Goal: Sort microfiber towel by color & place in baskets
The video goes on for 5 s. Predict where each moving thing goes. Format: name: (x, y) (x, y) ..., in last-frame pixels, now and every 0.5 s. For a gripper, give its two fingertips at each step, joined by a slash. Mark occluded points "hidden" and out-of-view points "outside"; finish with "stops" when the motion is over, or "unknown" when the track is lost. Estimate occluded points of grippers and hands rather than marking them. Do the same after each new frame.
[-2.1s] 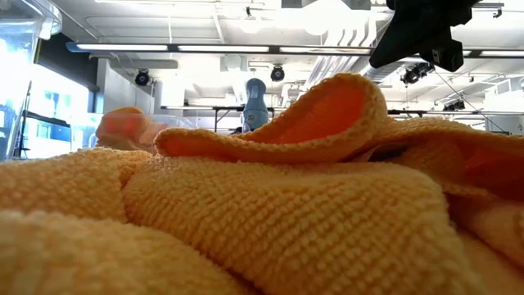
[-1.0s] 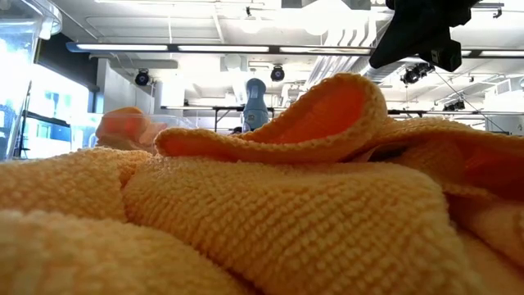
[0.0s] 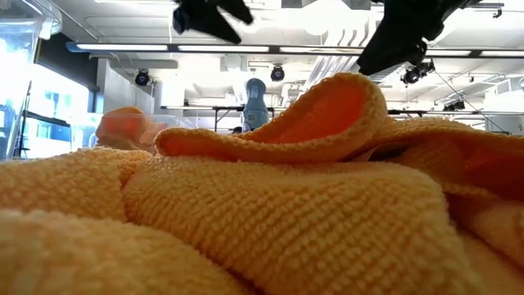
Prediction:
orange microfiber towel: hidden hidden hidden hidden hidden hidden (463, 52) (401, 29) (315, 27) (303, 25) (300, 26)
robot's left gripper: (241, 41)/(251, 23) (237, 69)/(238, 58) (215, 51)/(207, 35) (213, 27)/(201, 2) (226, 8)/outside (226, 11)/outside (227, 11)/outside outside outside outside outside
robot's right gripper: (360, 66)/(361, 74) (374, 40)/(377, 53) outside outside outside outside outside outside outside outside outside

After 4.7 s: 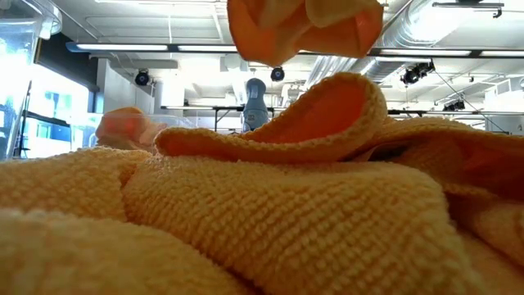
orange microfiber towel: (304, 26) (297, 26) (275, 33) (218, 34) (183, 57) (153, 78) (137, 97) (130, 107) (129, 110) (127, 111) (122, 113)
robot's left gripper: outside outside outside (253, 16)/(253, 15) (205, 48)/(205, 48) (170, 84)/(170, 84) (154, 118)/(154, 118) (148, 142)/(148, 142) (153, 136)/(153, 136) (155, 137)/(156, 137) (142, 145)/(142, 145)
robot's right gripper: outside outside outside (451, 29)/(451, 29) (479, 123)/(479, 124) (426, 120)/(426, 120) (411, 128)/(411, 128) stops

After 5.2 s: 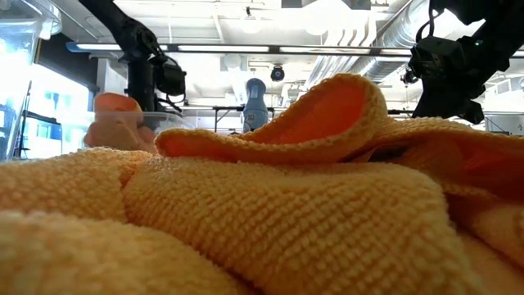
orange microfiber towel: (120, 115) (124, 115) (124, 109) (119, 100) (119, 104) (116, 106) (120, 101) (121, 100) (120, 101) (119, 106) (121, 107)
robot's left gripper: (141, 154)/(141, 154) (145, 158)/(148, 158) (147, 140)/(158, 139) (139, 110)/(150, 109) (142, 112)/(152, 110) (140, 113)/(150, 111) (145, 104)/(155, 102) (147, 104)/(157, 101) (143, 104)/(153, 102) (140, 106)/(158, 101) (132, 105)/(151, 103)

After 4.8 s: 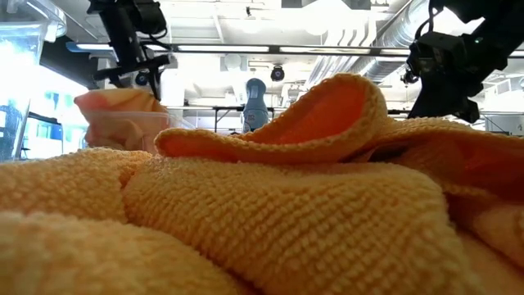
orange microfiber towel: (120, 107) (121, 107) (121, 107) (119, 122) (119, 127) (122, 121) stops
robot's left gripper: (140, 105)/(158, 101) (141, 88)/(159, 84) (127, 103)/(147, 101) (112, 148)/(133, 149) (121, 143)/(142, 141) (130, 103)/(149, 97) (186, 67)/(201, 55) (239, 54)/(249, 41) (243, 98)/(250, 90) (233, 108)/(228, 104) (220, 125)/(206, 122)
robot's right gripper: (407, 126)/(407, 126) (406, 125)/(406, 125) (406, 126)/(406, 126) (406, 125)/(406, 125) (406, 125)/(406, 125) (406, 125)/(406, 125) (406, 125)/(406, 125) (414, 113)/(414, 113) (441, 77)/(441, 77) (482, 114)/(483, 114) (511, 180)/outside

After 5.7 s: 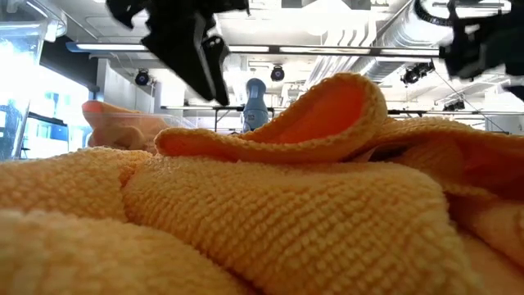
green microfiber towel: hidden (386, 66) (378, 60) (375, 55) (385, 55) (343, 52) (274, 51) (141, 39) (79, 15) hidden hidden
robot's left gripper: (227, 106)/(213, 102) (257, 21)/(262, 3) outside outside (370, 3)/outside outside outside outside outside outside outside
robot's right gripper: outside (416, 25)/(416, 25) outside outside outside outside (391, 26)/(391, 42) (401, 90)/(404, 102) (395, 99)/(403, 117) (392, 84)/(403, 105) (370, 87)/(383, 116)

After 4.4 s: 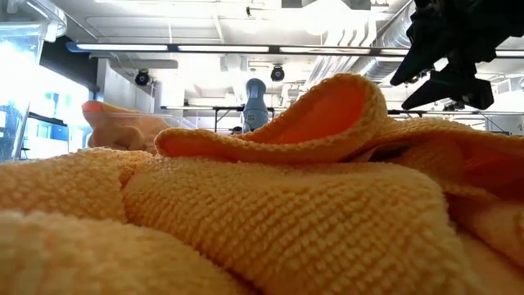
green microfiber towel: hidden hidden hidden hidden hidden hidden hidden hidden hidden (15, 44) (11, 58)
robot's right gripper: (392, 86)/(403, 106) (375, 86)/(388, 114) (366, 80)/(381, 118) (357, 70)/(372, 108) (364, 80)/(378, 116) stops

